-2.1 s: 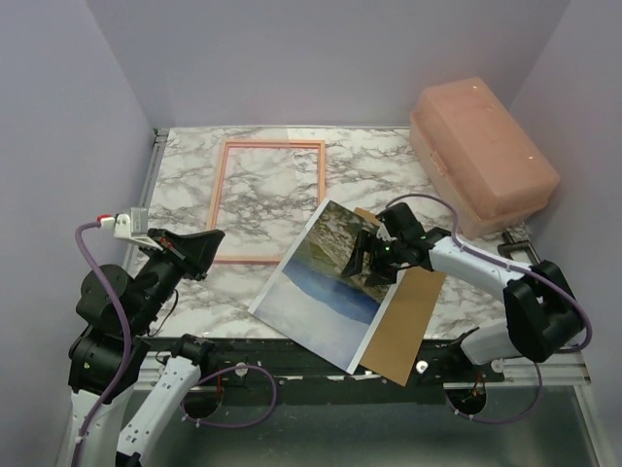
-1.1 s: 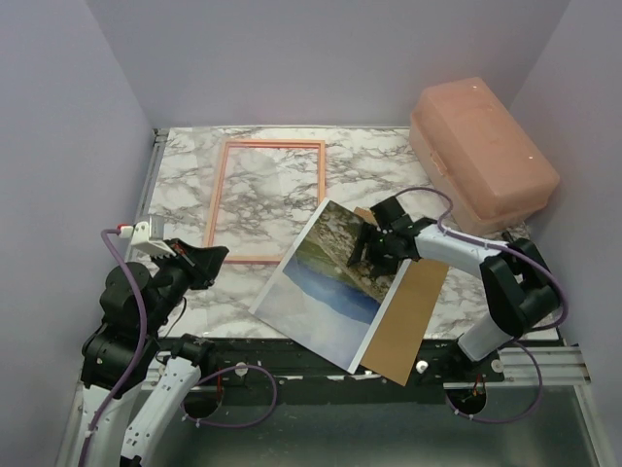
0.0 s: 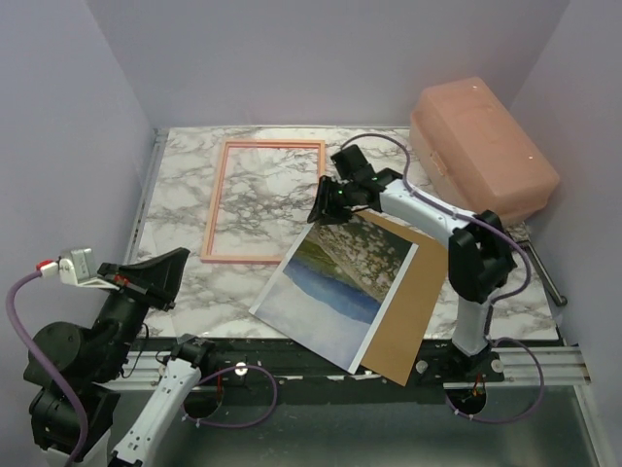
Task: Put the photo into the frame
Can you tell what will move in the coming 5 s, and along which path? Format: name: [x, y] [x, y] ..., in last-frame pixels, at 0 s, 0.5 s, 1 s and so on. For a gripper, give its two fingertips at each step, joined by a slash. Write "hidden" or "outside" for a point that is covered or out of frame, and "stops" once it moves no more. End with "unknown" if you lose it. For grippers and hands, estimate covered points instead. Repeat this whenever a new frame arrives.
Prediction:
landscape photo: [336, 282] [336, 282] [357, 294] stops
clear plastic pane: [212, 222] [204, 229] [214, 229] [230, 229] [252, 229] [276, 228] [305, 228] [317, 224] [323, 224] [327, 223] [339, 219]
robot's left gripper: [183, 247]/[184, 247] [175, 256]/[176, 256] [187, 257]/[187, 256] [203, 260]/[203, 260] [226, 259]/[227, 259] [252, 256]/[253, 256] [262, 253]/[262, 253] [265, 253]/[265, 253] [266, 255]/[267, 255] [269, 256]/[269, 256] [264, 264]/[274, 259]
robot's right gripper: [310, 219]/[320, 222] [282, 232]/[282, 232] [314, 249]/[314, 249] [344, 263]/[344, 263] [382, 259]/[382, 259] [375, 228]/[403, 235] [372, 237]/[377, 248] [381, 232]/[375, 240] [383, 234]/[379, 238] [380, 233]/[378, 236] [379, 221]/[379, 221]

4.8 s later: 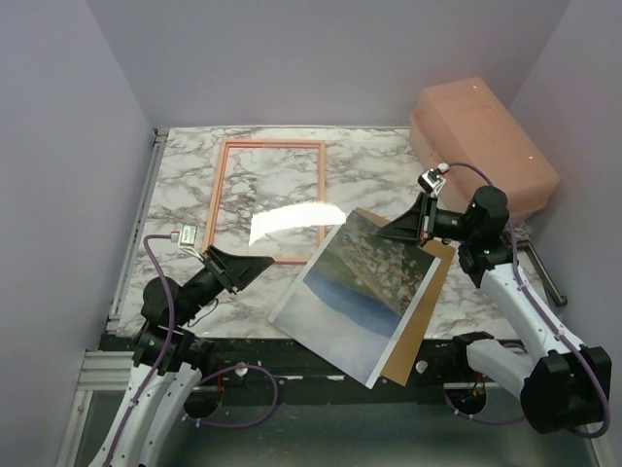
pink wooden picture frame: [267, 200] [267, 200] [267, 200] [267, 200] [267, 200] [267, 200] [267, 200] [267, 200] [268, 200] [277, 197] [285, 193]
landscape photo: [357, 294] [357, 294] [357, 294] [377, 291] [380, 291] [381, 290] [387, 288] stops
clear plastic pane: [329, 222] [355, 215] [389, 202] [404, 199] [405, 204] [404, 206] stops
robot's left gripper: [268, 258]/[271, 257] [255, 276]/[273, 264] [271, 304]/[292, 293] [328, 291]/[349, 286] [298, 287]/[327, 286] [300, 301]/[327, 300] [315, 288]/[339, 286] [310, 246]/[337, 248] [296, 246]/[321, 252] [306, 244]/[331, 249] [318, 252]/[327, 253]
robot's right gripper: [377, 232]/[377, 232] [391, 210]/[391, 210] [424, 192]/[424, 193] [436, 194]/[436, 194] [436, 200]/[436, 200] [433, 205]/[433, 205] [433, 206]/[433, 206] [433, 207]/[433, 207] [431, 211]/[431, 211] [431, 211]/[432, 211] [435, 207]/[435, 207]

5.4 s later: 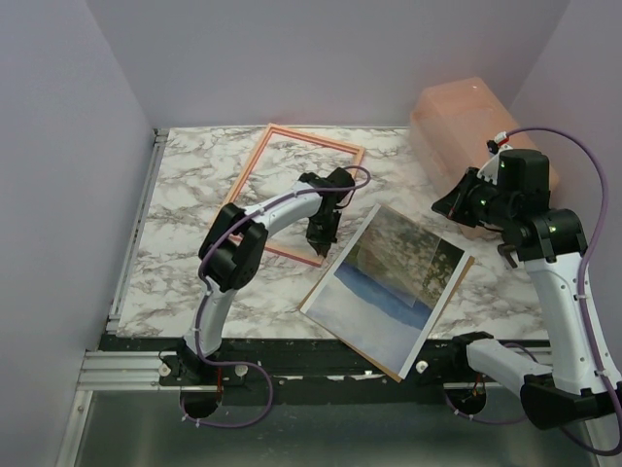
pink wooden picture frame: [293, 191] [295, 212] [301, 234] [303, 240] [303, 240] [304, 240] [310, 241] [315, 242] stops
clear plastic pane: [410, 208] [412, 208] [419, 208] [421, 210] [418, 214] [415, 214] [404, 215] [388, 215] [366, 213] [347, 218] [331, 228]
robot's left gripper: [322, 254]/[323, 254] [331, 271]/[333, 271] [345, 303]/[358, 303] [321, 287]/[345, 283] [237, 274]/[259, 261] [218, 282]/[241, 271] [239, 293]/[258, 284] [250, 300]/[269, 292] [239, 281]/[262, 272] [231, 263]/[253, 259] [239, 281]/[255, 277]
robot's right gripper: [436, 205]/[436, 205] [437, 205]/[437, 205] [444, 204]/[444, 204] [447, 205]/[447, 205] [439, 212]/[439, 212] [436, 211]/[436, 211] [423, 210]/[423, 210] [413, 200]/[413, 200] [400, 187]/[400, 187] [380, 197]/[380, 197] [364, 205]/[365, 205]

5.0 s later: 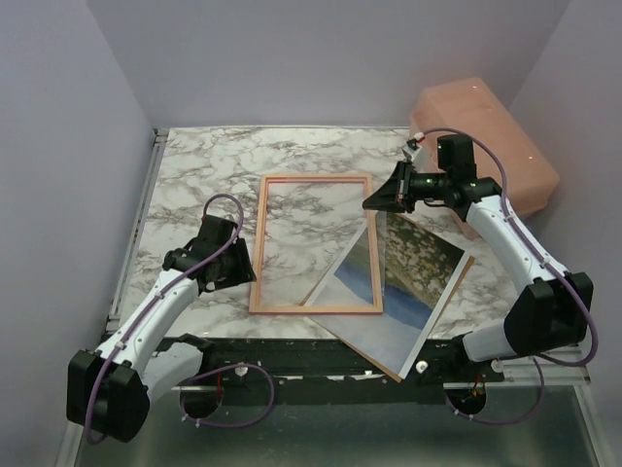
clear plastic pane: [330, 228] [323, 233] [316, 236] [314, 232] [313, 230] [313, 230] [312, 230] [313, 231] [314, 235] stops
robot's left gripper: [239, 281]/[254, 277] [246, 278]/[254, 276] [249, 280]/[252, 279] [249, 279]/[252, 278] stops
robot's right gripper: [364, 205]/[364, 205] [350, 217]/[351, 217] [346, 217]/[346, 217] [341, 205]/[341, 205] [339, 205]/[339, 205] [338, 206]/[338, 206] [336, 207]/[337, 207] [337, 208]/[337, 208] [345, 221]/[345, 221] [343, 219]/[343, 219] [334, 223]/[340, 226]

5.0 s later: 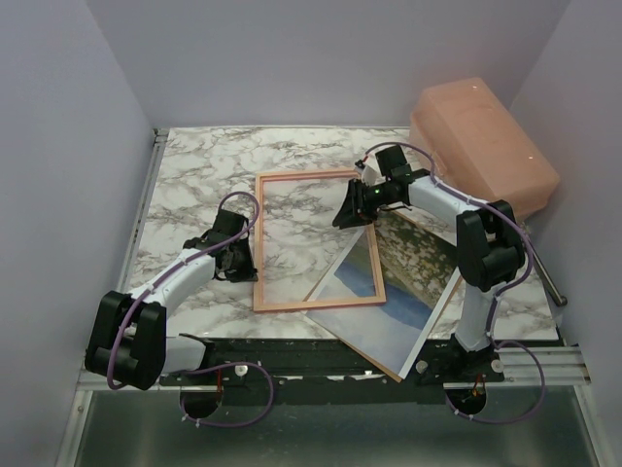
robot's right gripper: [334, 223]/[340, 226] [330, 224]/[346, 230] [333, 229]/[357, 234] [334, 232]/[359, 236] [332, 221]/[341, 223] [330, 225]/[331, 225] [325, 221]/[325, 221] [324, 219]/[325, 219] [329, 221]/[330, 222] [331, 222]/[331, 222] [335, 227]/[336, 227]

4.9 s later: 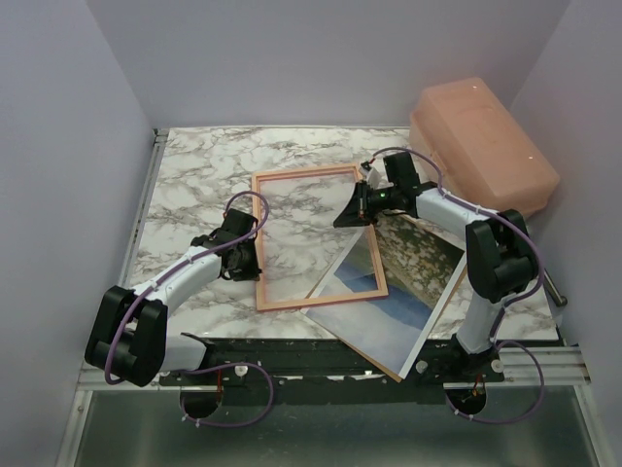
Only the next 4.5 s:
robot's left gripper: [256, 277]/[258, 277] [256, 277]/[258, 277] [257, 277]/[258, 277] [257, 277]/[259, 277] [256, 277]/[258, 276] [256, 277]/[258, 276] [257, 276]/[259, 276] [256, 276]/[259, 276] [241, 253]/[273, 248] [260, 246]/[281, 242]
robot's right gripper: [334, 225]/[334, 226] [337, 230]/[338, 230] [332, 230]/[342, 235] [329, 236]/[349, 243] [335, 240]/[360, 245] [341, 239]/[367, 244] [348, 238]/[377, 242] [357, 237]/[387, 241] [363, 257]/[390, 263] [349, 256]/[374, 262]

